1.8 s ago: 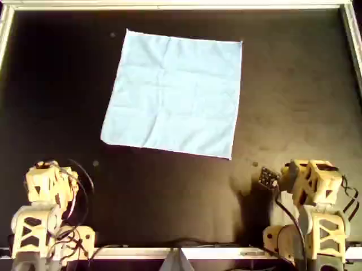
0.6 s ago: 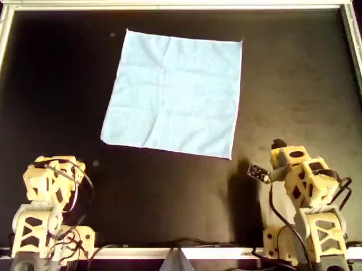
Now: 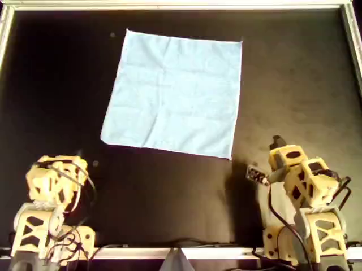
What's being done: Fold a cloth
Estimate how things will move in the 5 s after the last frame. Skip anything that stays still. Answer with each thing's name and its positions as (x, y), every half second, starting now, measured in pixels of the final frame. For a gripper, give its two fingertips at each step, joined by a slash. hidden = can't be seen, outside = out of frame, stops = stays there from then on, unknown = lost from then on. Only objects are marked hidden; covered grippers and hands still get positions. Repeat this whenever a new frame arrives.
left gripper: (81, 154)/(78, 152) (95, 155)/(90, 152) (103, 151)/(96, 144) (109, 148)/(100, 137) (111, 145)/(103, 134) (112, 141)/(106, 134) (112, 137)/(109, 134) (113, 137)/(111, 134) (115, 138)/(113, 136) (115, 136)/(113, 134) (115, 134)/(113, 132)
right gripper: (274, 147)/(278, 145) (255, 161)/(257, 156) (243, 161)/(249, 154) (227, 158)/(237, 147) (224, 152)/(232, 143) (223, 149)/(228, 143) (227, 145)/(229, 142) (230, 143)/(232, 140) (231, 141)/(233, 138) (230, 130)/(232, 128) (229, 119)/(232, 117)

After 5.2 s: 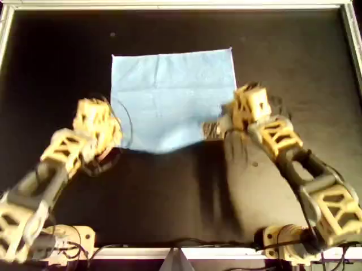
light blue cloth: (173, 100) (173, 95) (173, 89) (173, 83) (174, 81) stops
left gripper: (115, 133)/(113, 131) (113, 113)/(111, 110) (112, 92)/(109, 90) (110, 71)/(107, 69) (112, 71)/(108, 66) (114, 70)/(110, 64) (107, 67)/(101, 60) (76, 73)/(70, 68) (64, 100)/(58, 97) (73, 124)/(69, 123) (81, 147)/(78, 146)
right gripper: (229, 115)/(231, 112) (227, 97)/(229, 94) (225, 79)/(227, 77) (223, 61)/(225, 59) (224, 61)/(227, 57) (225, 61)/(230, 56) (241, 46)/(246, 40) (275, 38)/(281, 32) (312, 65)/(318, 61) (296, 115)/(301, 112) (278, 148)/(282, 145)

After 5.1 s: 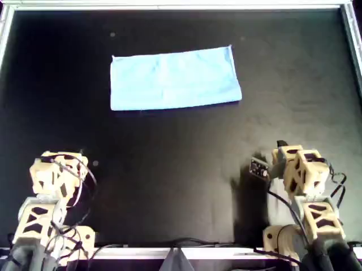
light blue cloth: (175, 80) (175, 80) (175, 80) (175, 80) (175, 80) (175, 80) (175, 80) (175, 80) (175, 81) (176, 93) (178, 105)
left gripper: (83, 152)/(80, 151) (82, 147)/(78, 145) (96, 132)/(91, 127) (109, 118)/(102, 110) (116, 113)/(106, 102) (117, 110)/(109, 99) (118, 106)/(112, 98) (117, 103)/(114, 100) (117, 103)/(115, 101) (118, 117)/(115, 115) (118, 130)/(116, 128)
right gripper: (276, 154)/(279, 151) (267, 151)/(271, 147) (252, 134)/(258, 128) (239, 117)/(246, 110) (232, 105)/(242, 96) (229, 100)/(239, 91) (229, 97)/(237, 90) (230, 95)/(233, 93) (230, 95)/(232, 93) (234, 106)/(237, 104) (239, 117)/(241, 115)

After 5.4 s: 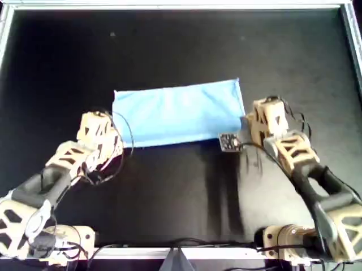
light blue cloth: (179, 115) (180, 125) (180, 128) stops
left gripper: (119, 141)/(117, 139) (117, 152)/(115, 150) (116, 158)/(111, 150) (109, 160)/(102, 151) (84, 144)/(79, 141) (66, 138)/(62, 138) (63, 137)/(58, 137) stops
right gripper: (242, 125)/(244, 123) (244, 139)/(246, 137) (245, 144)/(251, 139) (249, 146)/(259, 138) (256, 157)/(263, 151) (263, 152)/(268, 149) (263, 152)/(268, 148) (259, 157)/(264, 153) (252, 163)/(257, 157) (247, 156)/(253, 149) (243, 148)/(249, 141)

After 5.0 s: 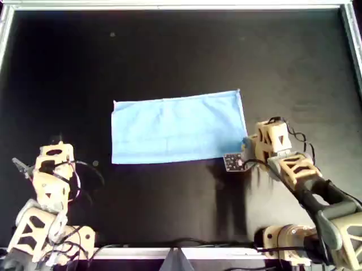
light blue cloth: (180, 129) (176, 128) (172, 128) (167, 128) (158, 128) (150, 129) (145, 129) stops
right gripper: (243, 148)/(249, 141) (231, 138)/(235, 133) (219, 129)/(222, 125) (199, 126)/(201, 123) (168, 133)/(171, 130) (137, 141)/(140, 138) (121, 146)/(124, 142) (127, 147)/(130, 140) (139, 119)/(143, 111) (187, 106)/(192, 98) (257, 115)/(262, 110)

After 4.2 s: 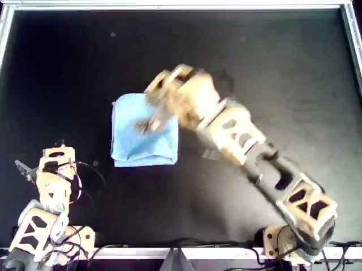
left gripper: (63, 141)/(59, 141) (62, 139)/(57, 139) (60, 136)/(55, 136) (60, 141)/(56, 141) (63, 157)/(59, 156) (66, 173)/(62, 172) (66, 181)/(62, 180) (66, 185)/(62, 183) stops
right gripper: (146, 100)/(150, 91) (215, 109)/(220, 103) (284, 119)/(290, 115) (322, 129)/(328, 127) (314, 141)/(318, 139) (305, 153)/(309, 150) (299, 163)/(302, 160) (294, 171)/(297, 167) (288, 172)/(291, 169) (280, 174)/(283, 170) (279, 173)/(282, 170)

